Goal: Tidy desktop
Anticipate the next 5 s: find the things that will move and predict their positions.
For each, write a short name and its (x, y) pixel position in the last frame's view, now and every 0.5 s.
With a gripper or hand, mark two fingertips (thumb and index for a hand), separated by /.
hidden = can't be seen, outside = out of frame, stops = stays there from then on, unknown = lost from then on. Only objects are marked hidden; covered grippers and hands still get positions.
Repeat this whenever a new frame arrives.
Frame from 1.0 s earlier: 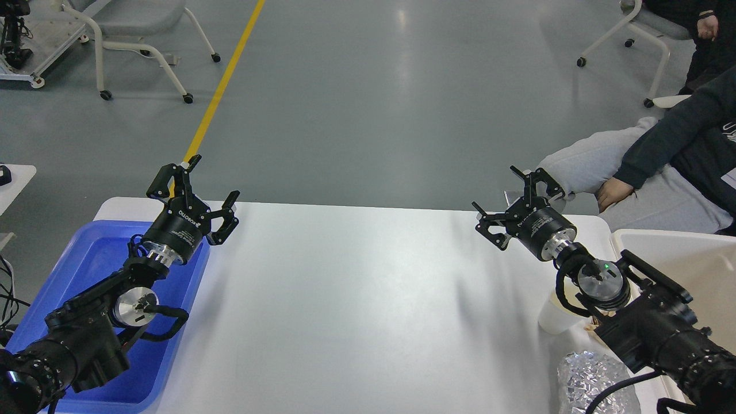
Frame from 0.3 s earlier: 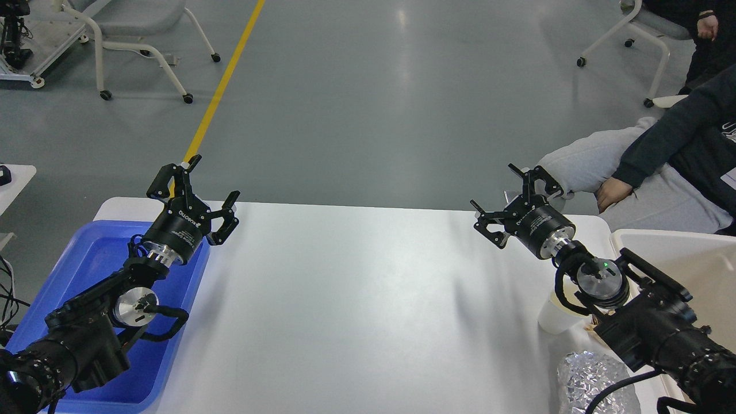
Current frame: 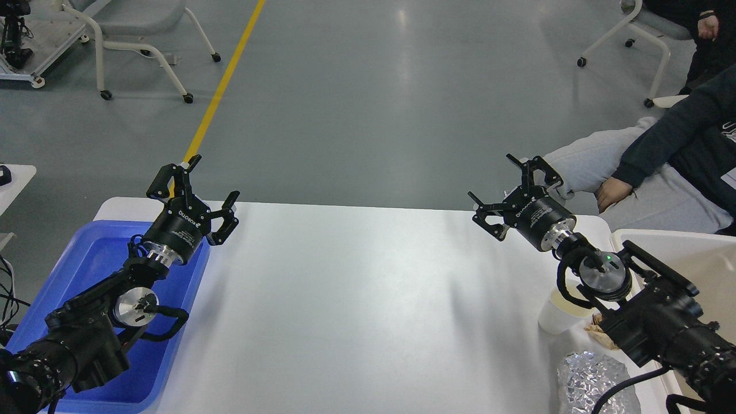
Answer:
human hand on the left: (597, 197)/(600, 212) (606, 190)/(610, 204) (629, 171)/(635, 183) (709, 107)/(719, 116) outside outside outside outside (674, 165)/(684, 180) (608, 195)/(611, 209) (598, 199)/(600, 213)
human hand on the right: (714, 33)/(707, 39) (707, 34)/(695, 38) (693, 32)/(687, 39) (683, 31)/(681, 40) stops
robot's right gripper: (513, 158)/(477, 191) (541, 120)/(505, 160) (607, 119)/(580, 169) (618, 178)/(627, 222) (600, 234)/(632, 261) (576, 251)/(611, 270) (569, 268)/(606, 283) (570, 278)/(607, 291) (569, 283)/(603, 292) (572, 289)/(597, 294) (586, 294)/(586, 294)

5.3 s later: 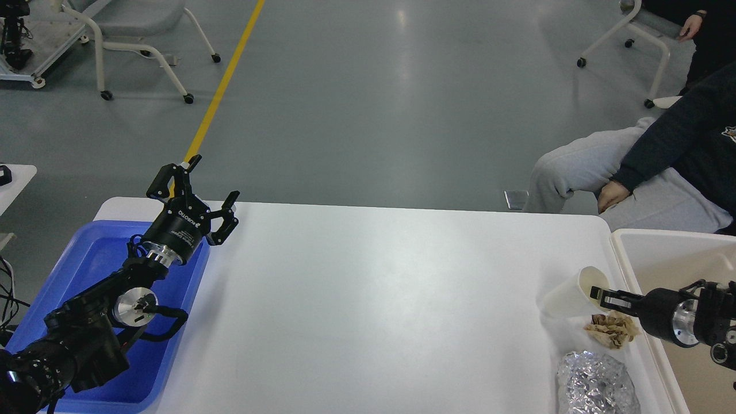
white paper cup: (575, 293) (615, 239) (689, 178) (735, 153) hidden (735, 310) hidden hidden hidden hidden hidden
human hand on the right: (683, 31)/(681, 40) (683, 32)/(681, 41) (683, 31)/(681, 40) (683, 31)/(681, 40) outside (690, 23)/(693, 30) (694, 26)/(699, 34) (701, 33)/(709, 42) (692, 33)/(696, 43) (679, 31)/(679, 40) (679, 31)/(679, 40)
robot's right gripper: (588, 284)/(588, 284) (626, 227)/(626, 227) (723, 163)/(723, 163) outside outside outside outside outside outside outside/(704, 224) (667, 125)/(616, 158)

